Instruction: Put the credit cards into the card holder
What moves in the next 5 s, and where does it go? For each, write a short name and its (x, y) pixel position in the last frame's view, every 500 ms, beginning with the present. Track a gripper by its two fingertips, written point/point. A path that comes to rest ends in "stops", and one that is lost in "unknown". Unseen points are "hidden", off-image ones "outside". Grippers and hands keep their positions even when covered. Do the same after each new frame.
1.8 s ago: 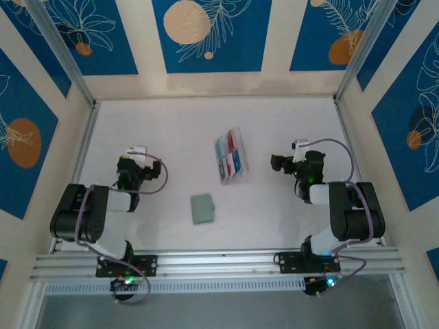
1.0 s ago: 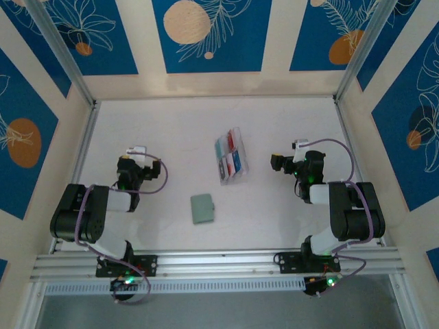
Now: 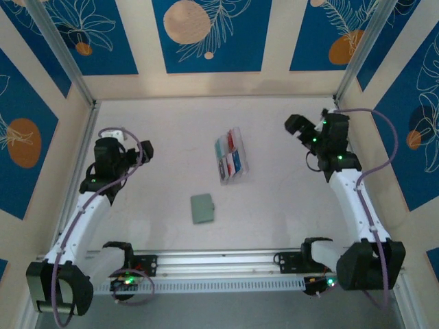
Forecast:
green card holder wallet: (202, 208) (202, 208) (202, 208) (202, 208) (202, 207) (202, 205) (204, 192) (201, 205) stops
robot's left gripper: (124, 151)/(147, 144) (170, 187)/(174, 185) (188, 200)/(191, 199) (190, 205)/(192, 204) (190, 212)/(191, 211) (188, 212)/(190, 211) (167, 202)/(170, 200) (154, 196)/(158, 193) (173, 186)/(178, 183) (194, 185)/(199, 184) (191, 200)/(195, 199)
robot's right gripper: (290, 121)/(308, 134) (230, 184)/(237, 185) (212, 204)/(218, 203) (207, 207)/(219, 207) (205, 210)/(213, 211) (209, 206)/(209, 206) (212, 189)/(212, 189) (198, 212)/(203, 204) (207, 215)/(207, 215) (209, 222)/(209, 222) (218, 208)/(218, 208)

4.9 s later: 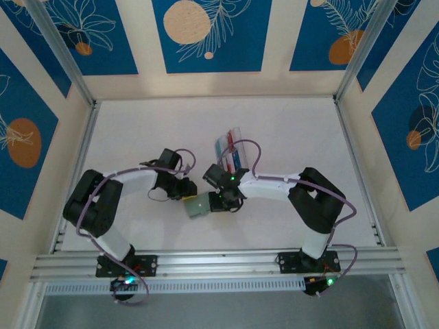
green card holder wallet: (199, 205) (201, 210) (202, 213) (202, 213) (202, 213) (202, 213) (202, 213) (202, 213) (210, 214) (222, 211) (225, 210)
robot's left gripper: (192, 197)/(197, 195) (190, 215)/(194, 214) (195, 204)/(195, 204) (196, 201)/(196, 201) (197, 203)/(197, 203) (197, 203)/(197, 203) (197, 203)/(197, 203) (196, 203)/(196, 203) (198, 203)/(198, 203) (212, 204)/(212, 204) (214, 203)/(214, 203)
robot's right gripper: (217, 209)/(217, 209) (213, 197)/(215, 197) (207, 206)/(210, 205) (204, 212)/(209, 211) (197, 213)/(205, 211) (200, 212)/(206, 211) (203, 213)/(208, 212) (207, 211)/(207, 211) (229, 211)/(229, 211) (249, 206)/(254, 207) (226, 199)/(237, 199)

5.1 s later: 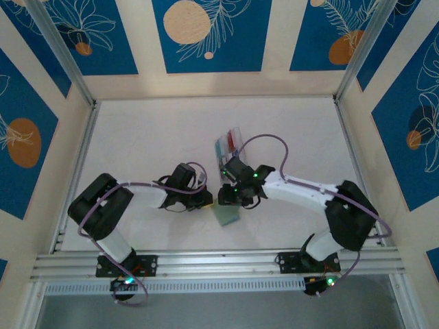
green card holder wallet: (225, 210) (225, 210) (225, 210) (227, 210) (232, 209) (233, 209) (251, 204) stops
robot's left gripper: (214, 203)/(214, 203) (214, 203)/(214, 203) (215, 203)/(215, 203) (215, 202)/(215, 202) (212, 205)/(218, 203) (198, 205)/(202, 203) (191, 208)/(194, 207) (188, 208)/(190, 207) (187, 203)/(191, 202) (205, 194)/(209, 193) (209, 196)/(212, 195)
robot's right gripper: (223, 201)/(233, 201) (225, 205)/(235, 206) (225, 207)/(236, 207) (232, 210)/(234, 210) (241, 204)/(241, 204) (228, 206)/(228, 206) (245, 200)/(245, 200) (228, 207)/(234, 205) (213, 205)/(227, 202) (264, 193)/(265, 193) (268, 196)/(268, 196)

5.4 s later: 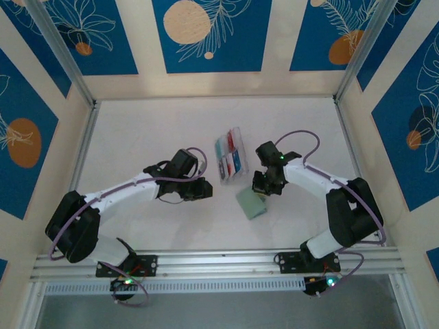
green card holder wallet: (252, 202) (249, 209) (247, 216) (245, 221) (249, 223) (248, 222) (241, 221) (238, 217) (239, 212) stops
robot's left gripper: (209, 196)/(212, 195) (209, 195)/(213, 195) (212, 197)/(215, 196) (224, 234)/(225, 234) (236, 229)/(236, 229) (235, 213)/(235, 213) (208, 196)/(209, 195) (215, 208)/(215, 208) (214, 209)/(214, 209) (223, 209)/(223, 209) (222, 212)/(222, 212)
robot's right gripper: (258, 192)/(259, 192) (243, 197)/(248, 199) (238, 210)/(246, 211) (242, 208)/(247, 210) (245, 211)/(250, 213) (242, 219)/(247, 220) (229, 214)/(240, 214) (230, 207)/(239, 208) (233, 205)/(239, 206) (233, 204)/(239, 205) (242, 198)/(249, 198)

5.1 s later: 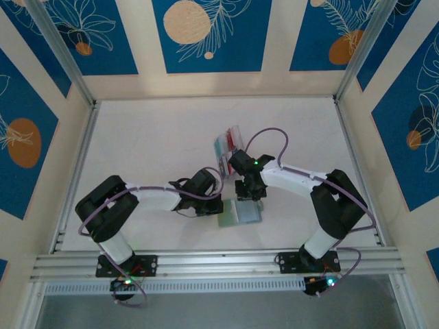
robot's right gripper: (243, 198)/(250, 198) (244, 203)/(249, 202) (239, 203)/(240, 203) (223, 205)/(237, 206) (227, 213)/(242, 216) (242, 207)/(251, 208) (246, 203)/(254, 203) (246, 205)/(248, 205) (234, 203)/(234, 203) (227, 208)/(235, 209) (227, 212)/(241, 214)

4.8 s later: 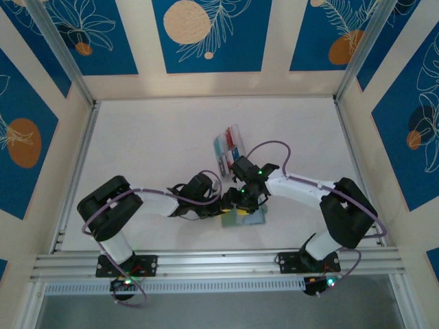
robot's right gripper: (224, 210)/(237, 212) (245, 208)/(255, 210) (253, 216)/(258, 217) (252, 215)/(257, 215) (233, 210)/(242, 212) (227, 212)/(239, 216) (224, 201)/(238, 205) (250, 201)/(255, 202) (255, 200)/(259, 200) stops

